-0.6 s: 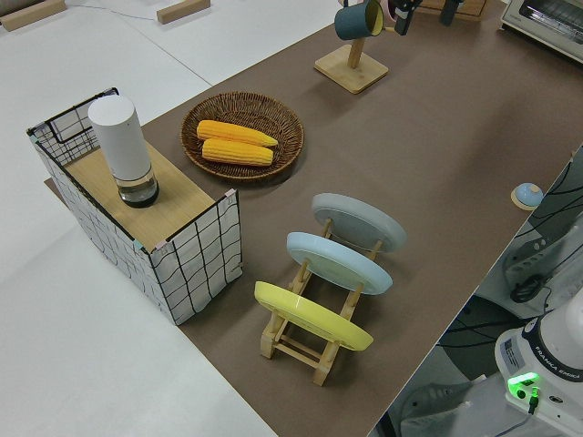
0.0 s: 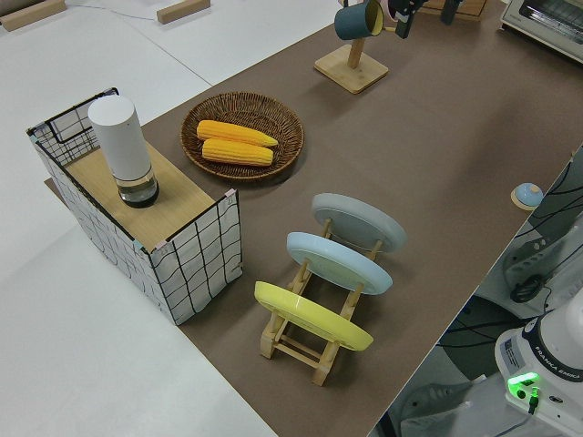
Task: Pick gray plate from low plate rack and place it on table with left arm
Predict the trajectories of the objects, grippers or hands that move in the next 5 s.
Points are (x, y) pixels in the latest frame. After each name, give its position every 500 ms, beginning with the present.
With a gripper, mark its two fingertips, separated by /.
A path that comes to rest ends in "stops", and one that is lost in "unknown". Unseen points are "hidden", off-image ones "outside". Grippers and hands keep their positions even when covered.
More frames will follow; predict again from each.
gray plate: (359, 223) (359, 223) (359, 223) (359, 223) (359, 223) (359, 223) (359, 223) (359, 223) (362, 219) (366, 214) (385, 173)
black robot gripper: (401, 36)/(445, 23) (390, 45)/(435, 31) (376, 57)/(421, 43) (343, 98)/(390, 80) (328, 154)/(371, 134) (325, 187)/(363, 168) (328, 202)/(361, 184) (330, 217)/(358, 201) (339, 210)/(357, 199) (348, 202)/(356, 195) (368, 157)/(375, 150)

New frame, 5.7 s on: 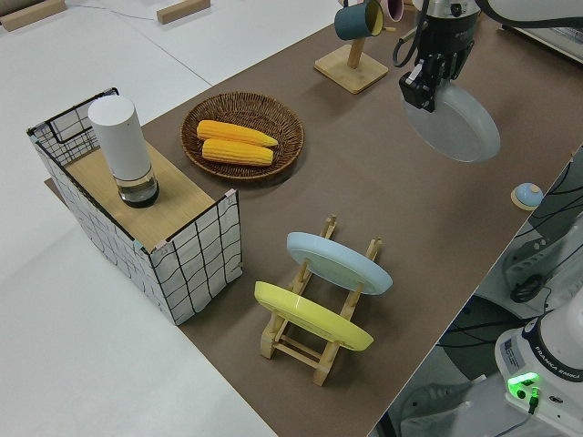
gray plate: (452, 120) (445, 150) (439, 179) (436, 187) (434, 193) (432, 197) (429, 200) (426, 204) stops
black robot gripper: (428, 110)/(435, 104) (420, 143)/(426, 136) (411, 176)/(417, 169) (409, 184)/(414, 177) (408, 189)/(413, 182) (397, 180)/(412, 167) (383, 167)/(410, 146) (370, 154)/(409, 125) (372, 108)/(412, 82) (379, 72)/(420, 51) (395, 63)/(438, 49)

